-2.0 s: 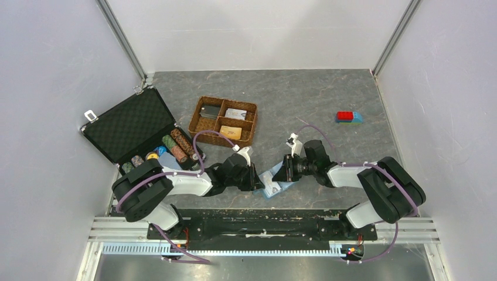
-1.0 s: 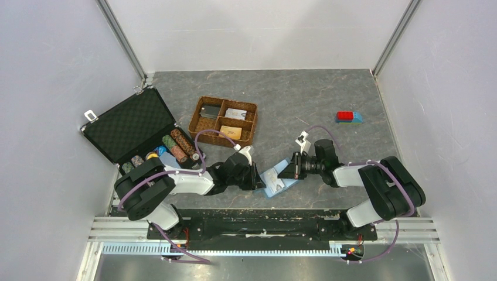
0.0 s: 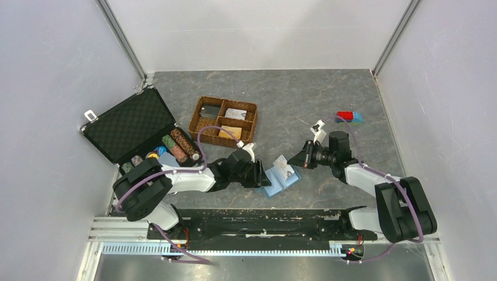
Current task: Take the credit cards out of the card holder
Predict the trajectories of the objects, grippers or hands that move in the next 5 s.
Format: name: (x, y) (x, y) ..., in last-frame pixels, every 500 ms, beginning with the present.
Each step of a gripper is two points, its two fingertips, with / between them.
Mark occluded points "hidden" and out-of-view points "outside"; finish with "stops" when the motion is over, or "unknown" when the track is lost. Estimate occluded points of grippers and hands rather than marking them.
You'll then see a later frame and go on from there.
white credit card: (283, 167) (279, 165) (273, 171) (268, 177) (259, 169) (257, 156) (257, 154) (255, 149) (251, 139) (239, 112) (233, 110)
robot's left gripper: (263, 184)/(270, 184) (254, 164)/(268, 163) (253, 161)/(263, 161) (265, 163)/(265, 163) (255, 156)/(255, 156) (251, 140)/(251, 140) (250, 142)/(250, 142) (249, 141)/(249, 141) (233, 149)/(244, 142) (206, 152)/(224, 148) (190, 155)/(210, 153)
robot's right gripper: (288, 162)/(288, 162) (284, 160)/(284, 160) (273, 168)/(273, 168) (272, 170)/(272, 170) (275, 161)/(276, 161) (274, 156)/(274, 157) (269, 155)/(269, 156) (268, 155)/(268, 155) (262, 143)/(262, 143) (248, 111)/(248, 111) (239, 108)/(239, 108)

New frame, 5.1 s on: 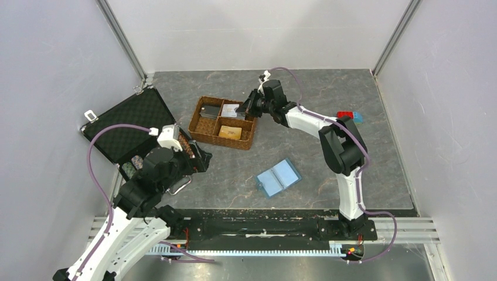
robot's left gripper: (190, 156)/(210, 154) (189, 156)/(209, 154) (189, 156)/(209, 154) (189, 156)/(209, 154) (188, 156)/(208, 154) (191, 156)/(211, 155) (213, 168)/(230, 166) (237, 182)/(254, 184) (250, 183)/(267, 185) (259, 185)/(262, 185) (264, 182)/(264, 182)
robot's right gripper: (238, 110)/(238, 110) (237, 108)/(237, 108) (237, 110)/(237, 110) (237, 110)/(238, 111) (235, 104)/(241, 107) (245, 103)/(251, 105) (269, 152)/(274, 150) (281, 165)/(287, 162) (284, 165)/(291, 163) (283, 167)/(291, 165) (279, 177)/(289, 173)

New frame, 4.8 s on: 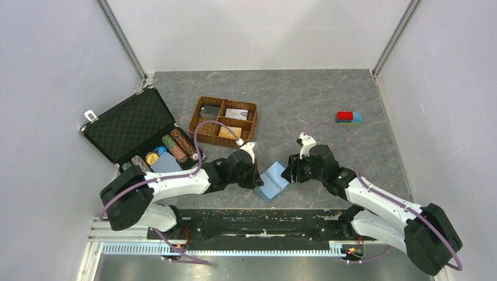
robot's left gripper: (263, 183)/(263, 183) (262, 182)/(262, 182) (251, 185)/(261, 186) (251, 195)/(261, 194) (258, 194)/(258, 194) (257, 192)/(257, 192) stops
robot's right gripper: (281, 175)/(290, 171) (272, 179)/(281, 174) (268, 182)/(277, 176) (268, 182)/(277, 176) (268, 188)/(278, 182) (264, 193)/(275, 185) (264, 191)/(274, 184) (267, 188)/(277, 182) (281, 177)/(292, 172) (268, 176)/(276, 172) (261, 188)/(272, 180)

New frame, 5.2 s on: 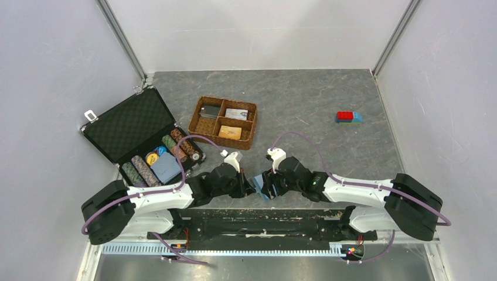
orange credit card: hidden (264, 186) (265, 186) (265, 186) (265, 186) (265, 186) (265, 186) (265, 185) (265, 185) (270, 181) (274, 179)
robot's right gripper: (262, 190)/(273, 183) (265, 189)/(275, 182) (277, 182)/(288, 177) (288, 175)/(299, 171) (266, 181)/(277, 174) (264, 188)/(275, 179) (263, 192)/(275, 182) (267, 189)/(278, 181) (271, 184)/(283, 177) (279, 179)/(292, 171) (281, 172)/(290, 167)

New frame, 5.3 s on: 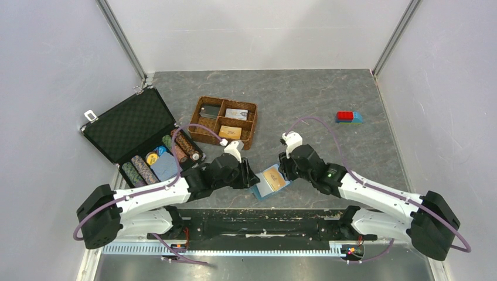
orange credit card: (274, 179) (274, 179) (274, 179) (274, 179) (274, 179) (274, 179) (271, 180) (265, 180) (260, 180) (262, 188) (264, 195)
robot's left gripper: (253, 180)/(259, 180) (267, 180)/(270, 180) (264, 182)/(269, 182) (265, 181)/(270, 181) (269, 182)/(272, 181) (271, 183)/(272, 183) (268, 183)/(268, 183) (264, 183)/(264, 183) (256, 183)/(256, 183) (256, 191)/(256, 191) (258, 199)/(258, 199)
robot's right gripper: (279, 169)/(284, 166) (276, 172)/(280, 171) (278, 178)/(281, 176) (278, 178)/(280, 177) (278, 179)/(280, 178) (279, 179)/(281, 179) (279, 179)/(282, 178) (280, 179)/(282, 178) (280, 178)/(283, 176) (273, 176)/(274, 173) (270, 185)/(270, 182)

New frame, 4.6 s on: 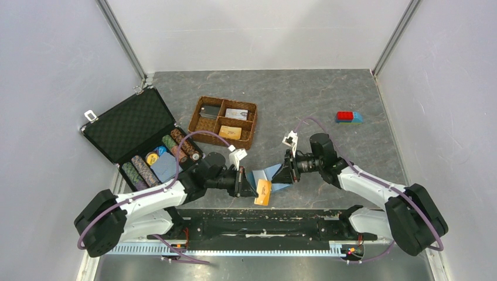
orange credit card: (263, 192) (265, 196) (265, 197) (266, 197) (266, 197) (265, 192) (256, 165) (257, 158) (259, 164) (258, 170) (258, 175)
robot's left gripper: (258, 195)/(258, 195) (259, 199)/(259, 199) (260, 199)/(260, 199) (260, 199)/(260, 199) (261, 199)/(261, 199) (252, 187)/(258, 189) (226, 158)/(241, 161) (243, 166)/(253, 168) (253, 165)/(253, 165) (251, 169)/(251, 169) (243, 164)/(251, 166)
robot's right gripper: (271, 180)/(272, 178) (269, 186)/(269, 183) (268, 188)/(268, 186) (267, 183)/(267, 181) (268, 186)/(268, 185) (267, 183)/(267, 183) (262, 157)/(262, 157) (267, 150)/(267, 150) (268, 159)/(268, 159) (268, 171)/(268, 170) (267, 175)/(267, 175)

